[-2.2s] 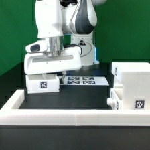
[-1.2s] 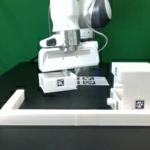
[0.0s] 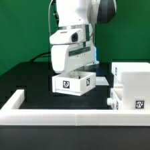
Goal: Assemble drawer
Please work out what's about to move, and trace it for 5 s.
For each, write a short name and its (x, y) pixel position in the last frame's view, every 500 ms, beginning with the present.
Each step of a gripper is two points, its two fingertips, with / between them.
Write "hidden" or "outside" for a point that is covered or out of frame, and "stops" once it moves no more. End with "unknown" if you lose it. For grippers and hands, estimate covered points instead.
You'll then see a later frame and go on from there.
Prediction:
small white drawer with knob: (74, 83) (85, 84) (92, 85) (94, 85) (96, 86) (99, 86) (100, 87) (101, 87) (103, 88) stops
gripper: (77, 82)/(78, 81) (79, 82)/(79, 82) (88, 83)/(88, 82) (90, 84)/(90, 84) (90, 85)/(90, 85) (91, 83)/(91, 82) (91, 84)/(91, 84) (92, 85)/(92, 84) (93, 85)/(93, 84) (94, 86)/(94, 86) (95, 86)/(95, 86)

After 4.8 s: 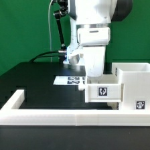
small white drawer with knob: (103, 88) (104, 89) (104, 89) (105, 89) (109, 89) (109, 88) (109, 88) (109, 88) (109, 88) (112, 88) (122, 88)
gripper: (94, 86)/(94, 86) (95, 86)/(95, 86) (93, 87)/(93, 87) (94, 87)/(93, 87) (98, 87)/(98, 86) (99, 86)/(99, 86) (100, 80)/(98, 75) (85, 74)/(83, 67) (80, 80)/(77, 72) (89, 96)/(86, 86) (102, 95)/(99, 85)

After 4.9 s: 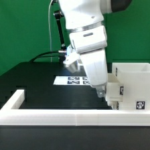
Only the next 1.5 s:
small white drawer with knob: (121, 88) (127, 88) (127, 88) (133, 88)
gripper: (98, 95)/(95, 85) (106, 95)/(103, 85) (105, 96)/(102, 86) (110, 95)/(105, 85)

